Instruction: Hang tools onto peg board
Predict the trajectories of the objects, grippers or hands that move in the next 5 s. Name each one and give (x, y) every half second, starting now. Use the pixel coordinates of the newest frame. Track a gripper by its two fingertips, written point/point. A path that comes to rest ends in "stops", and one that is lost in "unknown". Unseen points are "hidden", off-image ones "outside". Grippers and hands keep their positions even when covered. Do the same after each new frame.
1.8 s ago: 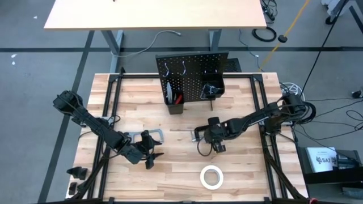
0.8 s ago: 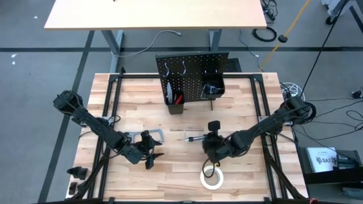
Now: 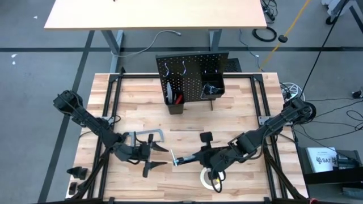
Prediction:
black C-clamp: (189, 159) (186, 151) (183, 146) (181, 144) (181, 144) (180, 144) (178, 143) (179, 140) (181, 139) (182, 139) (185, 142)
robot's left gripper: (169, 152)/(168, 163) (171, 149)/(170, 160) (174, 143)/(173, 154) (174, 143)/(174, 150) (174, 145)/(174, 147) (173, 143)/(173, 145) (172, 142)/(172, 142) (174, 138)/(174, 139) (175, 132)/(176, 132) (177, 134)/(177, 135) (176, 136)/(176, 141)
robot's right gripper: (193, 157)/(193, 155) (190, 151)/(190, 149) (186, 143)/(186, 142) (184, 143)/(184, 141) (184, 144)/(184, 142) (185, 150)/(184, 138) (189, 165)/(185, 155) (189, 157)/(187, 147) (187, 151)/(184, 144) (186, 149)/(185, 145) (189, 155)/(188, 150)

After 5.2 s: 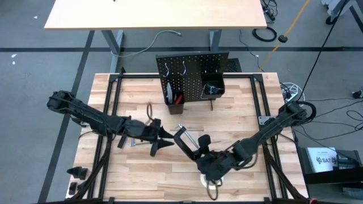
black C-clamp: (187, 143) (193, 151) (194, 158) (191, 163) (187, 162) (183, 159) (179, 156) (180, 148) (174, 141) (167, 111) (167, 90)
robot's left gripper: (175, 137)/(175, 143) (171, 143)/(170, 151) (166, 150)/(165, 159) (171, 148)/(170, 157) (174, 152)/(171, 161) (175, 149)/(172, 158) (174, 152)/(174, 155) (175, 145)/(175, 147) (169, 137)/(169, 140) (158, 107)/(158, 109) (162, 89)/(162, 91)
robot's right gripper: (192, 158)/(191, 152) (206, 167)/(203, 161) (205, 178)/(201, 172) (203, 180)/(199, 174) (199, 179)/(195, 173) (192, 173)/(188, 167) (188, 168)/(185, 163) (193, 165)/(187, 151) (205, 142)/(205, 126) (203, 152)/(204, 137) (202, 152)/(203, 137)

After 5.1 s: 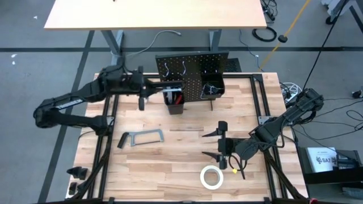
black C-clamp: (168, 87) (170, 78) (169, 77) (169, 77) (169, 76) (170, 76) (171, 75) (171, 76) (170, 76) (171, 75) (173, 74)
robot's left gripper: (162, 86)/(163, 88) (164, 79)/(164, 80) (164, 77)/(164, 78) (163, 75)/(164, 77) (165, 78)/(165, 79) (167, 78)/(167, 79) (166, 77)/(167, 80) (163, 78)/(164, 82) (159, 78)/(160, 82) (160, 76)/(160, 77) (160, 74)/(160, 75)

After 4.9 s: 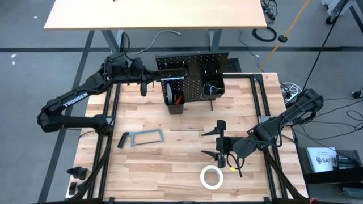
robot's left gripper: (160, 74)/(160, 75) (164, 76)/(164, 77) (166, 74)/(166, 75) (165, 75)/(165, 76) (163, 74)/(165, 78) (160, 72)/(163, 79) (150, 79)/(152, 85) (150, 104)/(151, 111) (155, 128)/(155, 136) (160, 144)/(160, 152) (159, 146)/(160, 155)
robot's right gripper: (201, 150)/(201, 135) (200, 148)/(201, 134) (200, 149)/(201, 134) (200, 149)/(201, 134) (200, 149)/(201, 134) (200, 150)/(201, 135) (200, 150)/(201, 135) (201, 150)/(201, 135) (204, 155)/(203, 141) (205, 167)/(206, 154) (218, 175)/(221, 164)

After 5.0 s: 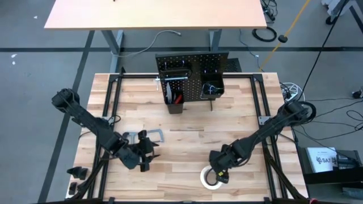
white tape roll: (212, 177) (212, 177) (212, 177) (214, 177) (221, 165) (227, 153) (232, 140) (230, 124) (219, 116) (210, 108) (209, 102)
robot's left gripper: (159, 146)/(160, 155) (160, 145)/(162, 154) (161, 145)/(162, 154) (161, 145)/(162, 154) (161, 146)/(162, 154) (161, 146)/(162, 155) (165, 149)/(166, 158) (181, 154)/(183, 162) (183, 148)/(186, 157) stops
robot's right gripper: (218, 175)/(221, 164) (213, 175)/(217, 164) (215, 175)/(219, 164) (215, 171)/(216, 168) (215, 157)/(216, 154) (212, 154)/(213, 151) (234, 125)/(236, 122) (232, 118)/(234, 117) (220, 110)/(222, 109) (214, 105)/(216, 104) (213, 98)/(215, 98)

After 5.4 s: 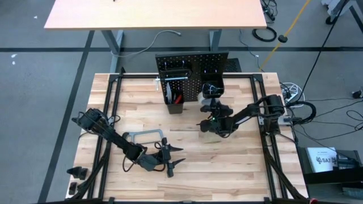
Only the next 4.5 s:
robot's left gripper: (183, 150)/(185, 158) (183, 151)/(185, 160) (183, 151)/(185, 160) (184, 152)/(185, 161) (184, 152)/(185, 161) (183, 153)/(185, 162) (181, 153)/(182, 162) (159, 142)/(160, 151) (143, 131)/(145, 139) (140, 129)/(141, 136)
robot's right gripper: (214, 96)/(216, 97) (213, 94)/(215, 94) (210, 93)/(215, 94) (209, 94)/(216, 95) (207, 98)/(216, 97) (200, 112)/(208, 106) (197, 146)/(199, 135) (199, 160)/(198, 148) stops

